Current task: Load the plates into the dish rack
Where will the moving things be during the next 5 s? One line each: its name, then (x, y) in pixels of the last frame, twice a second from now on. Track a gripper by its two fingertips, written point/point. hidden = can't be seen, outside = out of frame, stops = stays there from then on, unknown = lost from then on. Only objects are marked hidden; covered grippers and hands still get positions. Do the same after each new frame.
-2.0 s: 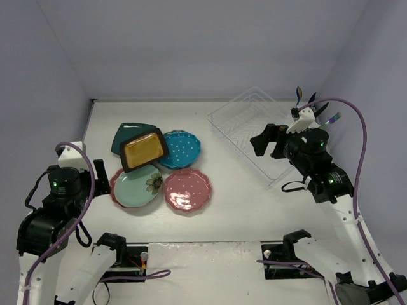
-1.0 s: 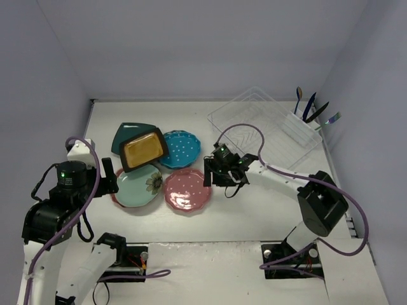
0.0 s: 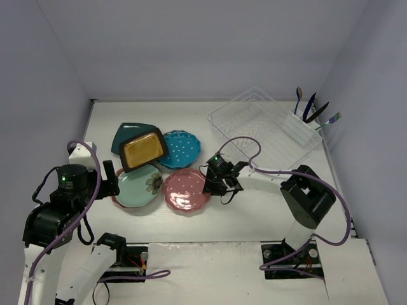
pink polka-dot plate: (187, 190) (189, 191) (213, 183) (224, 139) (252, 108) (271, 98) (278, 98) (274, 101) (270, 106) (267, 108) (267, 109)
left gripper: (73, 161)/(107, 161) (72, 162)/(107, 161) (74, 158)/(108, 158) (77, 154)/(112, 153) (80, 156)/(114, 155) (84, 157)/(120, 157) (87, 153)/(122, 153) (87, 153)/(122, 153) (86, 155)/(122, 155) (85, 157)/(120, 157) (84, 159)/(120, 159)
right gripper: (204, 192)/(207, 194) (209, 190)/(212, 192) (224, 175)/(227, 176) (235, 132)/(239, 132) (257, 97)/(261, 95) (272, 85)/(277, 83) (279, 86)/(283, 84) (275, 89)/(280, 87) (268, 94)/(277, 90) (254, 101)/(276, 86) (236, 85)/(274, 82)

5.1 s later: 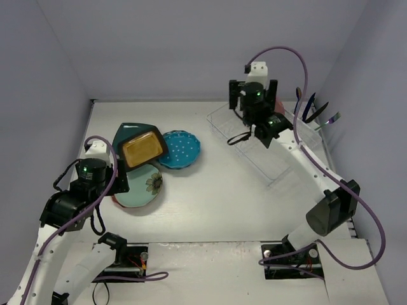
blue polka-dot plate: (179, 150) (179, 150) (179, 150) (179, 149) (184, 150) (189, 147) (193, 135) (221, 106) (267, 94) (269, 102) (268, 102)
left gripper: (84, 159)/(120, 159) (81, 164)/(118, 165) (77, 169)/(114, 169) (76, 170)/(113, 170) (76, 169)/(114, 169) (79, 165)/(116, 165) (80, 164)/(117, 164) (80, 163)/(117, 163) (82, 160)/(119, 160) (86, 156)/(122, 156) (85, 156)/(121, 156)
right gripper: (233, 83)/(273, 81) (196, 143)/(207, 146) (187, 155)/(196, 158) (191, 155)/(194, 158) (197, 154)/(200, 157) (202, 148)/(205, 150) (205, 131)/(208, 132) (228, 97)/(232, 97) (268, 79)/(272, 78) (268, 88)/(273, 86) (268, 87)/(272, 85)

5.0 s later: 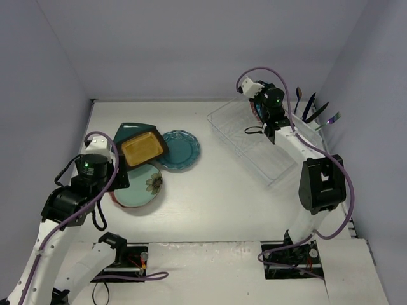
blue polka-dot plate: (268, 102) (266, 99) (264, 100) (264, 105) (265, 111) stops
left gripper: (85, 156)/(121, 156) (85, 157)/(123, 157) (84, 157)/(123, 157) (83, 158)/(122, 158) (83, 158)/(122, 159) (83, 159)/(122, 159) (83, 159)/(122, 159) (83, 163)/(124, 161) (83, 168)/(123, 166) (82, 171)/(121, 168) (80, 173)/(120, 170)
right gripper: (268, 87)/(272, 85) (266, 85)/(270, 83) (265, 86)/(269, 83) (265, 91)/(269, 88) (265, 97)/(271, 94) (257, 92)/(275, 83) (241, 84)/(269, 74) (206, 136)/(220, 140) (187, 160)/(200, 166) (187, 162)/(194, 167) (191, 162)/(194, 164)

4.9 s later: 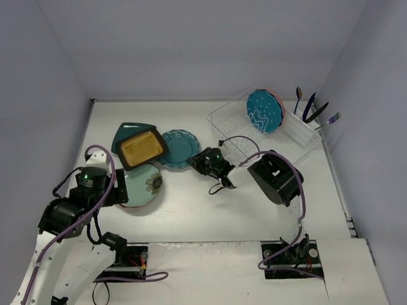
teal scalloped plate: (178, 149) (187, 156) (196, 160) (204, 142) (243, 106) (260, 107) (262, 104) (266, 101) (262, 104) (258, 114) (261, 112)
left gripper: (80, 173)/(120, 170) (80, 173)/(120, 170) (84, 167)/(123, 165) (88, 163)/(127, 161) (89, 163)/(127, 161) (92, 159)/(131, 157) (97, 155)/(135, 153) (97, 155)/(135, 153) (96, 156)/(135, 154) (93, 160)/(132, 156) (92, 160)/(131, 157)
right gripper: (188, 160)/(191, 163) (199, 167)/(202, 170) (210, 160)/(213, 163) (215, 133)/(218, 135) (247, 92)/(251, 92) (255, 94)/(259, 92) (257, 93)/(261, 91) (262, 91)/(266, 89) (260, 93)/(265, 91) (256, 101)/(261, 97) (254, 93)/(278, 75)

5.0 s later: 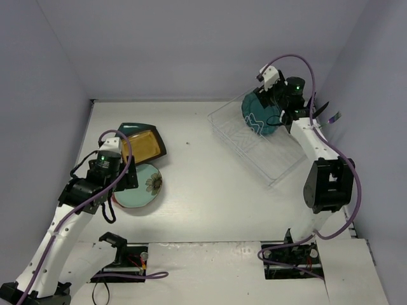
mint green flower plate: (138, 186) (138, 186) (138, 186) (138, 186) (144, 184) (175, 172) (220, 116) (263, 115) (266, 104) (259, 111) (256, 115)
pink polka-dot plate: (134, 187) (134, 187) (134, 187) (134, 187) (135, 188) (145, 191) stops
left gripper: (92, 160)/(131, 157) (93, 162)/(132, 159) (90, 165)/(129, 163) (83, 172)/(122, 169) (82, 173)/(121, 169) (84, 172)/(123, 168) (87, 169)/(126, 166) (90, 165)/(129, 162) (95, 161)/(134, 159) stops
right gripper: (256, 92)/(280, 74) (211, 120)/(227, 120) (161, 181)/(179, 179) (150, 189)/(163, 189) (158, 184)/(162, 186) (189, 168)/(193, 171) (233, 110)/(237, 111) (259, 103)/(262, 100) (261, 92)/(265, 90) (256, 98)/(260, 95) (253, 97)/(264, 92)

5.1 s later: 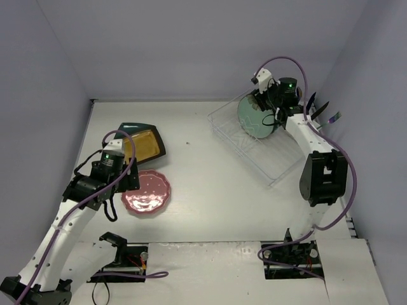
pink polka-dot plate: (146, 191) (146, 191) (146, 191) (147, 192) (160, 183) (200, 143) (241, 105) (252, 105) (254, 110) (253, 120) (252, 121)
left gripper: (95, 161)/(134, 158) (92, 164)/(131, 160) (89, 168)/(128, 165) (86, 171)/(125, 168) (86, 170)/(125, 168) (88, 168)/(127, 166) (93, 164)/(131, 162) (96, 159)/(135, 157) stops
right gripper: (252, 95)/(266, 90) (218, 127)/(240, 117) (172, 178)/(186, 177) (162, 192)/(169, 192) (176, 177)/(179, 178) (209, 133)/(213, 132) (245, 91)/(250, 89) (254, 90)/(258, 89) (256, 95)/(260, 93) (248, 105)/(258, 100) (230, 104)/(256, 87)

